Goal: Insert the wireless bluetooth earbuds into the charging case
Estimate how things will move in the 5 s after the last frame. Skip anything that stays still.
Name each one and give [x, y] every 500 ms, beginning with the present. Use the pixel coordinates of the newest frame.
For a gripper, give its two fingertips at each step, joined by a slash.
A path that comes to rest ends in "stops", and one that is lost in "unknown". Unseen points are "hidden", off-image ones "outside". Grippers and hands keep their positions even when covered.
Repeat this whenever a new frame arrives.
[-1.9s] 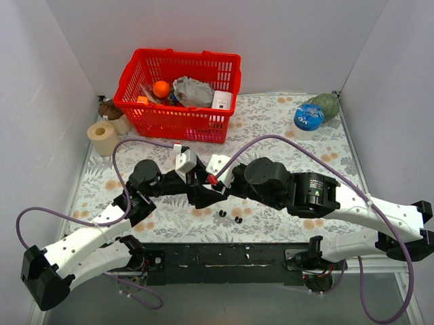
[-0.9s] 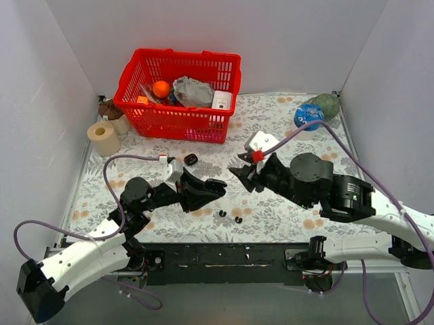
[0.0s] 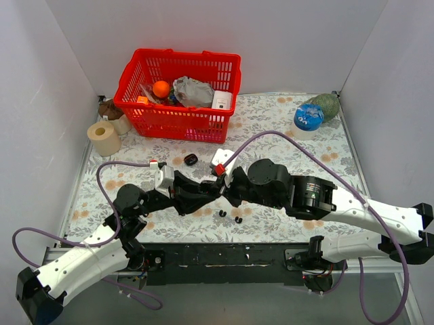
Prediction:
black charging case: [210, 186] [204, 183] [188, 176] [180, 176] [180, 177] [181, 177] [182, 177] stops
robot's left gripper: [213, 189]/[215, 197] [208, 185]/[210, 192] [191, 176]/[195, 181] [184, 177]/[188, 183] [182, 178]/[187, 184] [184, 179]/[188, 184] stops
robot's right gripper: [211, 186]/[211, 186] [213, 188]/[217, 181] [231, 214]/[235, 209] [222, 217]/[229, 208] [217, 215]/[221, 208] [217, 218]/[221, 212] [218, 216]/[223, 209] [217, 215]/[224, 205] [217, 219]/[221, 213] [217, 221]/[222, 213] [217, 217]/[223, 210]

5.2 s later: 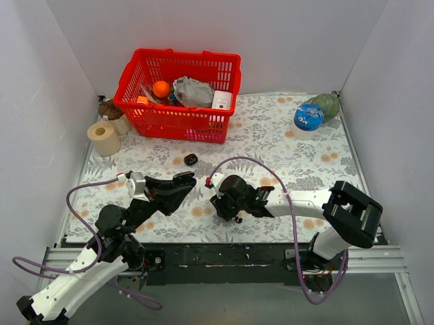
black charging case: [184, 178] [195, 185] [206, 192] [214, 197] [213, 200] [212, 199] [215, 201] [216, 199] [213, 195] [210, 192] [210, 192]
black earbud: hidden hidden [228, 214] [227, 219] hidden hidden [217, 195] [221, 192] hidden hidden hidden
robot's left gripper: [187, 180]/[191, 185] [187, 180]/[192, 185] [200, 188]/[203, 194] [219, 199]/[219, 207] [218, 203]/[217, 211] [218, 201]/[217, 209] [217, 203]/[217, 211] [217, 200]/[217, 208] [217, 196]/[218, 203] [213, 194]/[214, 202] [213, 194]/[214, 202]
robot's right gripper: [218, 214]/[223, 207] [224, 207]/[224, 207] [227, 186]/[227, 186] [227, 222]/[227, 222] [224, 212]/[224, 212] [221, 208]/[221, 208] [220, 195]/[220, 195] [223, 193]/[223, 193] [217, 198]/[217, 198] stops

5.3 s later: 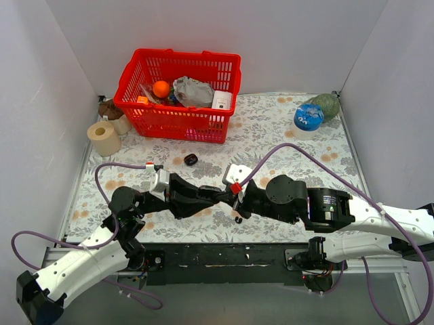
black charging case: [210, 192] [209, 192] [209, 190] [205, 192] [203, 194] [201, 196] stops
robot's left gripper: [213, 194]/[213, 202] [214, 194]/[214, 202] [213, 192]/[213, 200] [208, 193]/[209, 201] [204, 196]/[205, 204] [203, 198]/[204, 205] stops
robot's right gripper: [217, 195]/[217, 195] [216, 196]/[216, 196] [215, 201]/[220, 190] [249, 184]/[258, 174] [243, 222]/[244, 222] [232, 228]/[236, 223] [232, 224]/[237, 219] [232, 223]/[237, 217] [232, 221]/[237, 215] [236, 216]/[238, 214] [239, 212]/[239, 212]

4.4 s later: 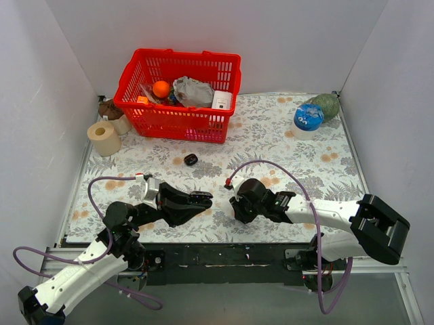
black charging case: [201, 198] [201, 197] [201, 195] [207, 188] [216, 186] [221, 192] [220, 193] [220, 194] [221, 194] [221, 193] [220, 190]
robot's left gripper: [204, 200]/[205, 207] [204, 199]/[205, 207] [205, 199]/[206, 206] [206, 188]/[208, 195] [222, 188]/[223, 195] [225, 194]/[225, 201] [225, 197]/[225, 204] [225, 198]/[224, 205] [225, 198]/[225, 205] [225, 195]/[225, 202] [225, 193]/[225, 200]
robot's right gripper: [235, 217]/[238, 214] [238, 213]/[238, 213] [244, 209]/[244, 209] [238, 182]/[238, 182] [230, 195]/[230, 195] [223, 195]/[223, 195] [220, 193]/[220, 193] [218, 192]/[218, 192] [217, 191]/[217, 191] [216, 191]/[216, 191] [215, 193]/[217, 186]

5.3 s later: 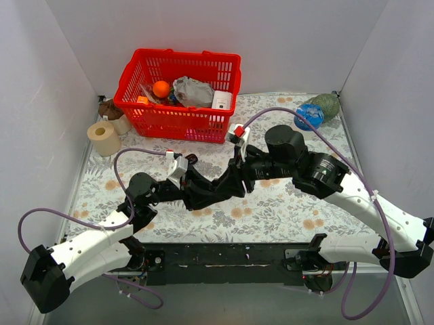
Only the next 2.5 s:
robot's left gripper: [224, 191]/[224, 198] [223, 192]/[223, 200] [222, 191]/[222, 199] [223, 187]/[223, 194] [232, 186]/[237, 187] [223, 184]/[238, 182]
robot's right gripper: [215, 189]/[219, 180] [223, 171]/[227, 166] [224, 178]/[224, 178] [228, 178]/[228, 178] [253, 187]/[253, 187] [254, 190]/[254, 190]

